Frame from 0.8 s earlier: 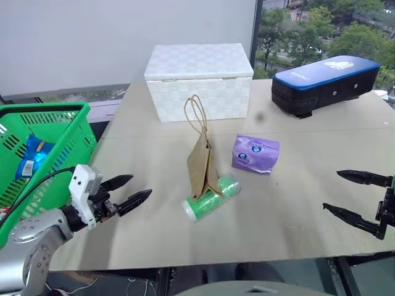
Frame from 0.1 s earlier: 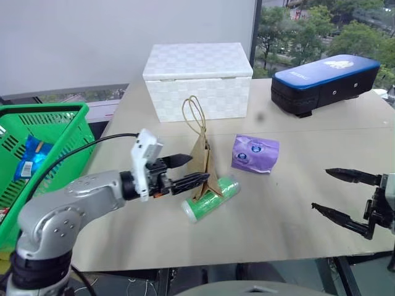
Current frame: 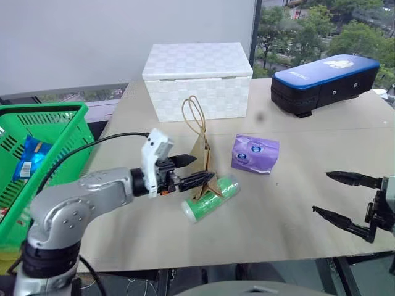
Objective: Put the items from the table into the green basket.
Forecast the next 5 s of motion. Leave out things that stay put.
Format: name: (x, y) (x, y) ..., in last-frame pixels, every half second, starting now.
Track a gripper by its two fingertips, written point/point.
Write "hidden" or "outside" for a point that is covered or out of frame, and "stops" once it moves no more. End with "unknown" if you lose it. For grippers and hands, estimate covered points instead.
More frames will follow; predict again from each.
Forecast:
brown paper bag: (202, 162) (215, 154) (143, 122) (140, 133) (135, 139) (130, 142) (141, 136) (170, 126) (162, 129) (117, 142) (104, 150)
green plastic-wrapped roll: (210, 199) (210, 198) (214, 198) (217, 199) (213, 199) (210, 194) (75, 91) (41, 137) hidden (1, 199) hidden
purple tissue pack: (256, 154) (254, 154) (259, 155) (264, 155) (258, 155) (253, 154) (265, 156) (284, 164) (282, 162) (247, 153) (239, 151)
left gripper: (197, 158)/(215, 174) (201, 163)/(205, 165) (125, 126)/(128, 128) (124, 142)/(147, 155) (199, 175)/(214, 194) (201, 191)/(213, 205) (67, 110)/(92, 101) (19, 128)/(49, 121) (181, 117)/(202, 128) (225, 134)/(241, 144) (220, 134)/(234, 152)
right gripper: (325, 173)/(312, 207) (321, 164)/(307, 202) (289, 152)/(278, 189) (285, 153)/(273, 188) (301, 178)/(293, 214) (299, 181)/(293, 220) (268, 141)/(262, 182) (260, 138)/(257, 180) (281, 154)/(274, 190) (310, 170)/(294, 203) (315, 171)/(296, 205)

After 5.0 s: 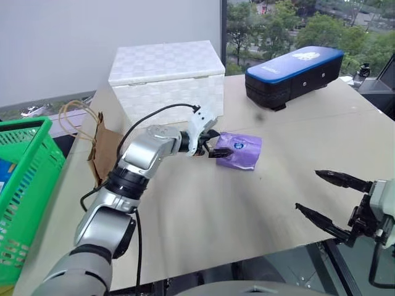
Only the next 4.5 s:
brown paper bag: (104, 150) (104, 150) (104, 149) (107, 146) (107, 149) (89, 159) (121, 144) (160, 130) (174, 126) (152, 133)
green plastic-wrapped roll: hidden hidden hidden hidden hidden hidden hidden (71, 151) (72, 151) (44, 171)
purple tissue pack: (239, 151) (240, 152) (241, 152) (244, 152) (246, 153) (229, 150) (97, 80) (14, 77) (29, 136) (24, 183)
left gripper: (220, 134)/(234, 152) (218, 134)/(229, 149) (216, 135)/(223, 147) (221, 130)/(223, 155) (240, 142)/(235, 161) (225, 142)/(224, 156) (91, 88)/(104, 84) (10, 88)/(20, 81) (27, 99)/(46, 94) (125, 123)/(149, 128)
right gripper: (315, 171)/(296, 205) (315, 169)/(295, 202) (315, 166)/(295, 199) (313, 164)/(294, 197) (313, 170)/(293, 202) (314, 166)/(294, 198) (280, 126)/(264, 160) (244, 98)/(232, 134) (246, 101)/(234, 135) (292, 125)/(275, 149)

